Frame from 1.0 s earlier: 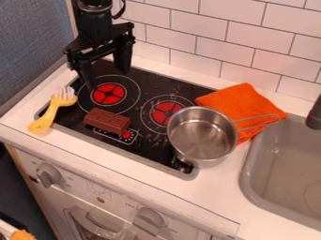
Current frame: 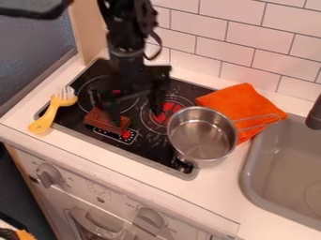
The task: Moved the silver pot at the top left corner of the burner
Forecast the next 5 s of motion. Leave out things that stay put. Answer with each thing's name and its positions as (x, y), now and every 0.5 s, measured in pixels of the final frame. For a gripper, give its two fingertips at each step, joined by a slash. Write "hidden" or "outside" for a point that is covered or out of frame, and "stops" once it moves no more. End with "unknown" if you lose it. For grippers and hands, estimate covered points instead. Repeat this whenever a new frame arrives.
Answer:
silver pot: (205, 136) (205, 136) (205, 136) (212, 137) (219, 141) (217, 146) (196, 123) (171, 92) (145, 62) (134, 66) (127, 68)
black robot gripper: (115, 125)/(157, 113) (137, 149)/(180, 140) (155, 153)/(196, 148) (173, 158)/(200, 151) (179, 159)/(193, 153) (176, 160)/(188, 155) (157, 134)/(168, 130) (133, 100)/(144, 98) (110, 67)/(119, 67) (103, 71)/(111, 70) (97, 73)/(107, 71)

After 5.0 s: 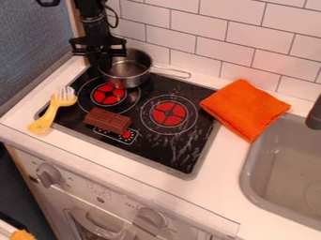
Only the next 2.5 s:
silver pot: (127, 68) (120, 68) (117, 68) stops
black robot gripper: (97, 73)/(107, 71) (91, 75)/(115, 74) (86, 70)/(116, 70) (77, 57)/(109, 57) (72, 45)/(105, 45) (69, 35)/(103, 35)

